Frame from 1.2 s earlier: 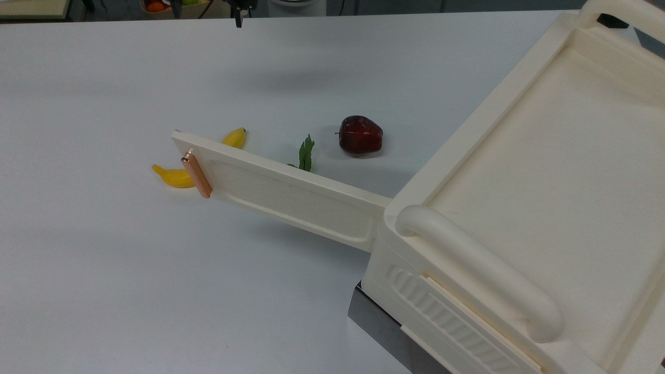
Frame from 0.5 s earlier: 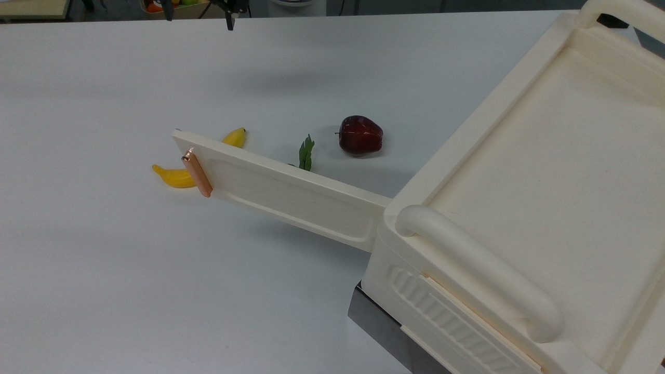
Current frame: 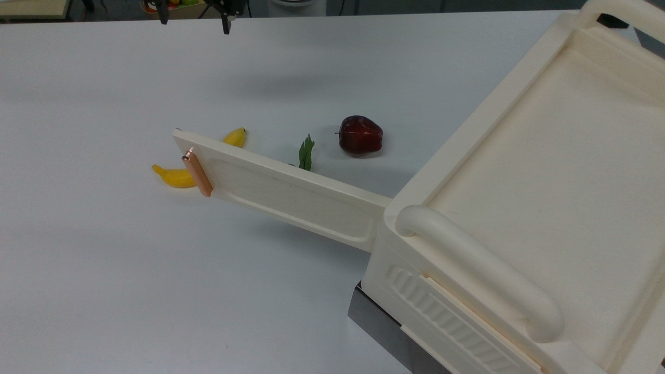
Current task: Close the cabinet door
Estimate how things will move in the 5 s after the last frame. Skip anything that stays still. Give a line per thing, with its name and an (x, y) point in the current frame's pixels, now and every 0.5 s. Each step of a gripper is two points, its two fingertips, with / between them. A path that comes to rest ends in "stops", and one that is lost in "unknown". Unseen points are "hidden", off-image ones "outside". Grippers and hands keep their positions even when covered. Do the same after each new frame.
cream cabinet door with copper handle: (283, 192) (283, 192) (283, 192) (283, 192) (283, 192) (283, 192) (283, 192) (303, 178) (331, 164) (374, 146) (421, 127)
gripper: (169, 23)/(226, 32) (172, 28)/(218, 36) (196, 42)/(197, 42) (174, 41)/(175, 41) (142, 66)/(143, 66) (159, 120)/(160, 120) (190, 154)/(191, 154) (212, 140)/(213, 140) (261, 123)/(262, 123) (362, 76)/(363, 76) (453, 54)/(453, 53)

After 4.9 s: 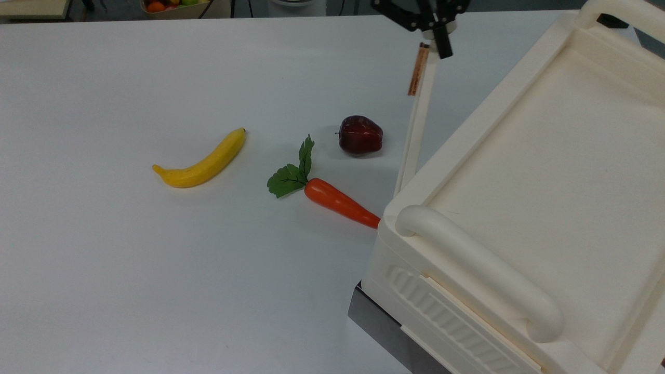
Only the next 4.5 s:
cream cabinet door with copper handle: (418, 128) (436, 121) (435, 121) (454, 119) hidden hidden hidden hidden hidden hidden
gripper: (444, 56)/(445, 55) (455, 42)/(456, 42) (440, 65)/(441, 65) (472, 77)/(473, 77) (497, 90)/(498, 89) (489, 95)/(489, 94) (359, 107)/(359, 107) (263, 62)/(264, 62) (219, 25)/(223, 26) (192, 7)/(239, 16)

